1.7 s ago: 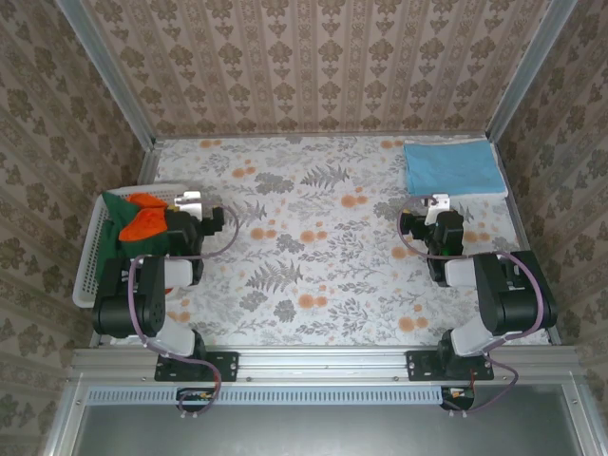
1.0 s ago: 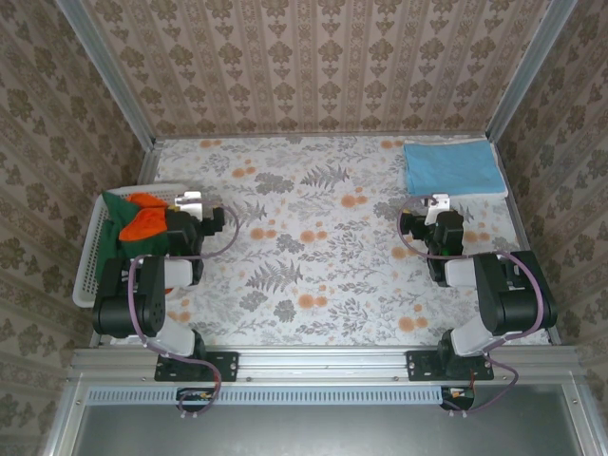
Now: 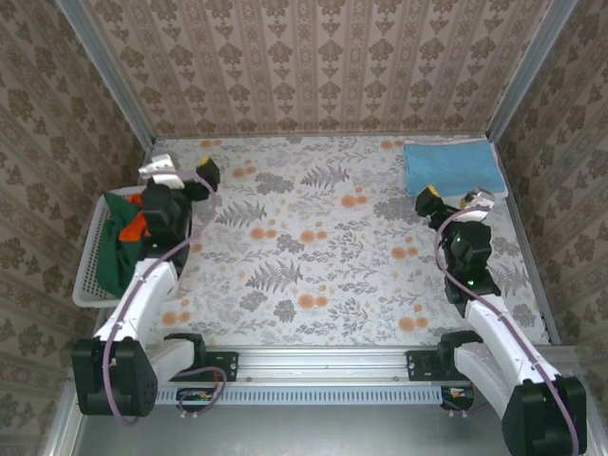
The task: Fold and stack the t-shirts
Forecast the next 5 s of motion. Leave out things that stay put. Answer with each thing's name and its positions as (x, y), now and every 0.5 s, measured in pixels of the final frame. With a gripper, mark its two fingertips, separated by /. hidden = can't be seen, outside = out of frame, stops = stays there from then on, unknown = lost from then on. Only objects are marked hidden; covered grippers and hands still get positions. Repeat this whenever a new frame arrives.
green t-shirt: (135, 247) (135, 247) (135, 247) (135, 247) (134, 246) (138, 226) (150, 162) (244, 114) (317, 194) (330, 219) (332, 223)
robot's left gripper: (171, 168)/(205, 159) (149, 189)/(171, 161) (122, 239)/(140, 217) (110, 261)/(121, 244) (135, 268)/(141, 257) (111, 203)/(111, 203) (104, 103)/(104, 103) outside (215, 105)/(245, 93) (247, 179)/(277, 173) (314, 215)/(338, 217)
robot's right gripper: (431, 186)/(462, 198) (379, 186)/(404, 195) (310, 238)/(332, 233) (308, 241)/(329, 236) (308, 241)/(329, 236) (308, 242)/(329, 237) (309, 241)/(330, 236) (314, 238)/(338, 234) (366, 209)/(392, 218) (382, 216)/(401, 230) (373, 228)/(387, 238)

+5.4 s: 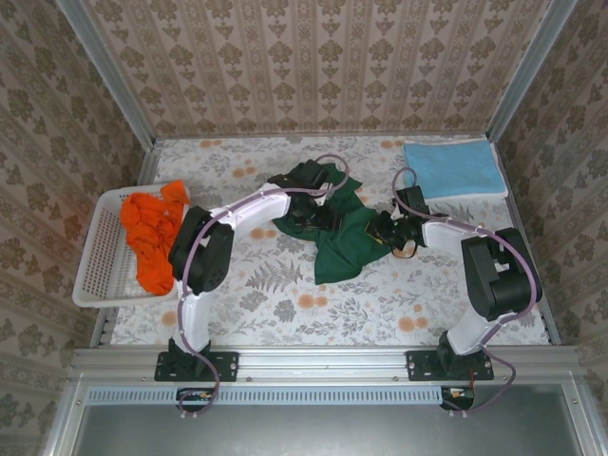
green t-shirt: (333, 223) (333, 219) (333, 184) (339, 175) (318, 256) (318, 256) (318, 256) (316, 232) (312, 171) (318, 194) (318, 194)
robot's left gripper: (319, 227)/(334, 228) (333, 214)/(333, 214) (310, 77)/(310, 77) (271, 137)/(276, 139) (191, 200)/(210, 190) (313, 186)/(340, 191) (326, 207)/(334, 210) (310, 170)/(310, 170) (234, 110)/(235, 110) (182, 148)/(213, 134) (255, 221)/(280, 213)
robot's right gripper: (368, 232)/(373, 236) (371, 226)/(372, 227) (375, 134)/(376, 134) (372, 161)/(373, 161) (336, 241)/(356, 243) (383, 219)/(401, 228) (385, 232)/(395, 237) (386, 213)/(387, 213) (400, 140)/(401, 140) (387, 132)/(406, 141) (348, 215)/(365, 220)

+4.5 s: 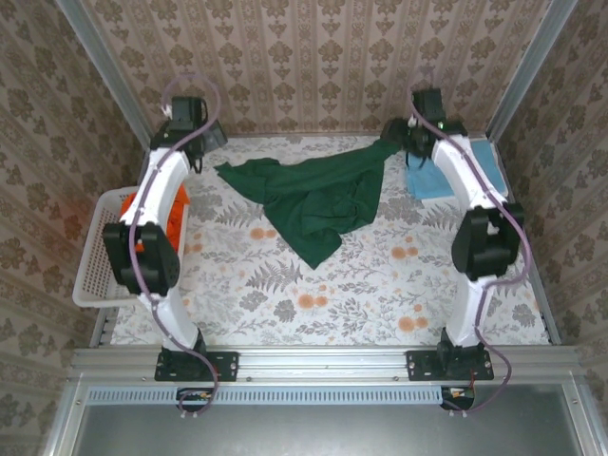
green t-shirt: (318, 194) (318, 194) (318, 194) (317, 194) (312, 197) (311, 198) (309, 198) (322, 204) (372, 226) stops
robot's left gripper: (183, 149)/(214, 135) (256, 222)/(280, 214) (279, 236)/(290, 233) (279, 232)/(279, 232) (273, 231)/(273, 231) (272, 231)/(272, 231) (268, 224)/(268, 224) (265, 209)/(265, 209) (271, 216)/(299, 217) (287, 165)/(311, 164) (297, 202)/(305, 203)
robot's right gripper: (387, 134)/(406, 144) (348, 215)/(365, 221) (353, 213)/(354, 214) (354, 206)/(367, 210) (348, 212)/(362, 215) (345, 213)/(353, 214) (350, 205)/(351, 205) (415, 134)/(416, 135) (489, 198)/(494, 204) (435, 193)/(451, 205) (378, 206)/(393, 212)

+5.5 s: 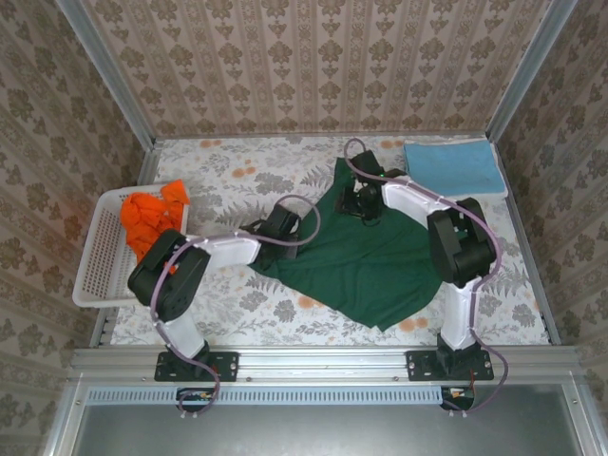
robot's left gripper: (287, 243)/(287, 243) (269, 197)/(292, 195) (319, 180)/(341, 182) (326, 177)/(343, 180) (334, 178)/(341, 179) (331, 181)/(331, 181) (297, 137)/(302, 137) (294, 187)/(312, 187) (254, 188)/(281, 180) (241, 196)/(270, 187) (240, 196)/(266, 187)
robot's right gripper: (340, 210)/(354, 214) (343, 230)/(347, 231) (359, 240)/(363, 242) (358, 240)/(360, 241) (357, 240)/(360, 241) (359, 240)/(361, 241) (358, 236)/(364, 239) (342, 167)/(355, 173) (326, 167)/(338, 169) (334, 176)/(337, 176) (312, 168)/(313, 169)

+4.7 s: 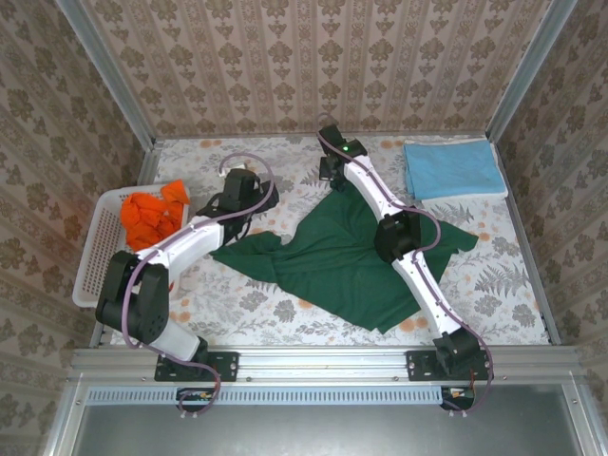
green t-shirt: (353, 254) (349, 247) (346, 245) (344, 244) (344, 244) (344, 244) (344, 244) (344, 244) (344, 244) (344, 244) (342, 239)
robot's left gripper: (239, 199)/(268, 189) (252, 190)/(278, 184) (286, 159)/(302, 155) (309, 152)/(309, 152) (295, 150)/(295, 150) (294, 152)/(294, 152) (294, 153)/(294, 153) (296, 154)/(296, 154) (296, 158)/(296, 158) (296, 157)/(296, 157) (294, 149)/(294, 149)
robot's right gripper: (333, 176)/(334, 176) (300, 149)/(301, 149) (303, 133)/(304, 134) (308, 134)/(312, 136) (371, 139)/(389, 143) (390, 143)/(414, 147) (449, 212)/(475, 230) (459, 218)/(471, 233) (453, 204)/(464, 215) (455, 214)/(460, 218) (445, 209)/(445, 210)

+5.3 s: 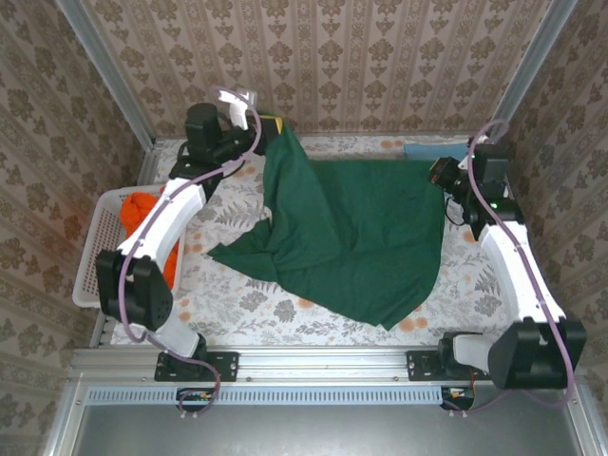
green t-shirt: (339, 231) (337, 177) (328, 199) (317, 212) (309, 219) stops
robot's left gripper: (280, 121)/(280, 121) (226, 95)/(226, 95) (210, 70)/(210, 70) (235, 77)/(251, 78) (220, 126)/(252, 119) (243, 247)/(268, 243) (221, 274)/(241, 269) (218, 294)/(231, 290) (227, 290)/(227, 290) (218, 296)/(233, 291) (225, 297)/(230, 296)
robot's right gripper: (437, 165)/(438, 166) (478, 122)/(479, 123) (492, 99)/(493, 99) (420, 111)/(427, 115) (410, 155)/(433, 168) (402, 247)/(423, 259) (403, 269)/(420, 278) (405, 286)/(416, 292) (409, 284)/(410, 284) (414, 279)/(415, 280) (413, 276)/(414, 277)

